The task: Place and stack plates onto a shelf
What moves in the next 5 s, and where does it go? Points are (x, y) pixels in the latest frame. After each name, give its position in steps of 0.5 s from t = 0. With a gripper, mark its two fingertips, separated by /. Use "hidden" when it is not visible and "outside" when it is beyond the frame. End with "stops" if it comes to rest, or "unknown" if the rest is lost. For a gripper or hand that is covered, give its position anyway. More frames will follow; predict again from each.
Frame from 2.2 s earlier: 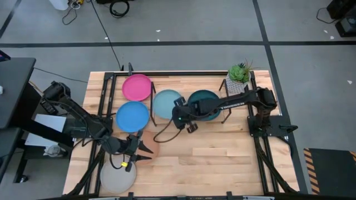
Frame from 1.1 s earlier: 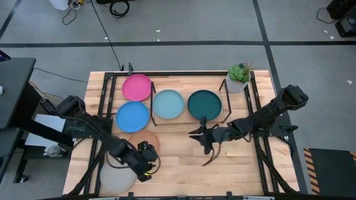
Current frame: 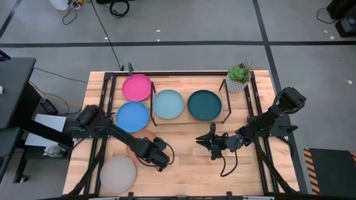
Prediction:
peach plate: (143, 147) (146, 144) (163, 134) (180, 123) (175, 107) (168, 102) stops
robot's left gripper: (155, 153)/(157, 156) (156, 157)/(156, 157) (170, 168)/(170, 168) (181, 143)/(181, 143) (176, 124)/(176, 124) (170, 117)/(170, 117) (171, 112)/(172, 117) (167, 113)/(169, 117) (172, 111)/(173, 116) (149, 109)/(152, 114) (140, 123)/(142, 127)

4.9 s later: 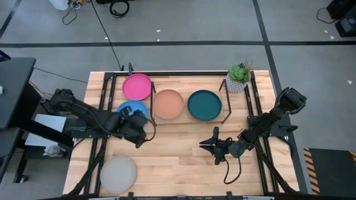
bright blue plate: (132, 116) (132, 116) (132, 116) (132, 116) (140, 106) (149, 95) (164, 91) (188, 95) (201, 100) (205, 103) (205, 104)
robot's left gripper: (142, 121)/(144, 126) (131, 126)/(134, 130) (133, 126)/(135, 130) (132, 129)/(134, 132) (136, 130)/(136, 130) (147, 111)/(148, 111) (166, 106)/(166, 106) (185, 112)/(185, 112) (193, 118)/(193, 118) (197, 118)/(197, 118) (196, 115)/(195, 119)
robot's right gripper: (200, 146)/(199, 143) (200, 146)/(199, 143) (199, 146)/(199, 143) (200, 146)/(199, 143) (200, 146)/(199, 143) (200, 146)/(199, 143) (200, 145)/(199, 143) (205, 147)/(205, 144) (217, 173)/(216, 171) stops

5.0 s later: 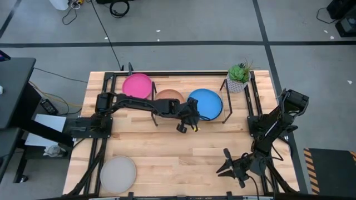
pink plate: (137, 87) (137, 87) (137, 87) (137, 87) (137, 87) (137, 87) (137, 87) (138, 90) (138, 95) (137, 99) (136, 100)
robot's left gripper: (196, 116)/(195, 119) (194, 106)/(193, 111) (194, 117)/(193, 122) (169, 143)/(169, 148) (158, 121)/(159, 126) (142, 103)/(145, 107) (140, 102)/(142, 105) (133, 96)/(136, 98) (129, 101)/(132, 103) (136, 107)/(139, 109) (139, 110)/(141, 114)
robot's right gripper: (218, 175)/(217, 173) (218, 175)/(217, 173) (217, 173)/(216, 170) (210, 163)/(209, 161) (204, 160)/(203, 157) stops

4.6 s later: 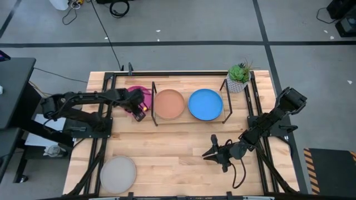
pink plate: (137, 101) (136, 100) (134, 99) (134, 94) (145, 73) (161, 80) (174, 85) (187, 90) (201, 98) (205, 105) (206, 105)
robot's left gripper: (138, 110)/(140, 113) (138, 111)/(140, 115) (137, 113)/(137, 113) (140, 102)/(140, 102) (153, 88)/(153, 88) (165, 98)/(165, 98) (172, 104)/(172, 104) (184, 109)/(184, 109) (197, 115)/(197, 115) (198, 118)/(197, 121) (196, 108)/(195, 113)

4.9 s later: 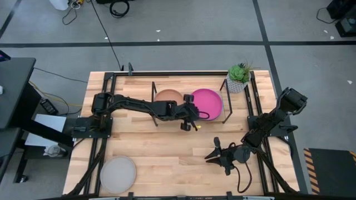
light grey plate: (118, 174) (118, 174) (118, 174) (118, 174) (118, 174) (118, 174) (118, 174) (120, 172) (124, 168) (141, 166) (161, 154)
robot's left gripper: (196, 109)/(196, 114) (195, 107)/(195, 111) (187, 125)/(187, 130) (166, 160)/(166, 165) (148, 173)/(151, 178) (135, 175)/(139, 178) (133, 174)/(137, 177) (131, 177)/(135, 180) (135, 178)/(135, 178) (149, 181)/(149, 181) (162, 171)/(162, 171)
robot's right gripper: (206, 161)/(205, 159) (206, 161)/(205, 159) (206, 160)/(205, 158) (205, 158)/(204, 156) (195, 141)/(195, 138) (188, 124)/(188, 121) (187, 122)/(187, 119) (187, 123)/(186, 120) (187, 123)/(186, 121) (187, 124)/(187, 122) (190, 138)/(189, 135)

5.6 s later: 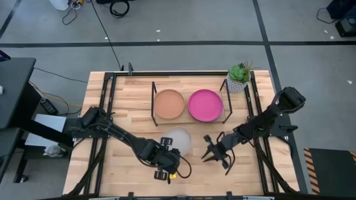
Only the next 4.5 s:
light grey plate: (176, 143) (176, 123) (175, 102) (170, 104) stops
robot's left gripper: (170, 160)/(170, 160) (175, 136)/(175, 136) (173, 119)/(173, 119) (168, 120)/(168, 120) (169, 117)/(169, 119) (179, 107)/(180, 111) (178, 106)/(179, 111) (178, 110)/(179, 115) (162, 120)/(164, 126) (148, 119)/(150, 124)
robot's right gripper: (202, 161)/(201, 158) (207, 165)/(206, 162) (209, 166)/(207, 164) (209, 166)/(208, 163) (209, 166)/(208, 163) (209, 166)/(208, 163) (209, 166)/(208, 163) (208, 161)/(207, 159) (207, 158)/(206, 156) (216, 148)/(215, 145)

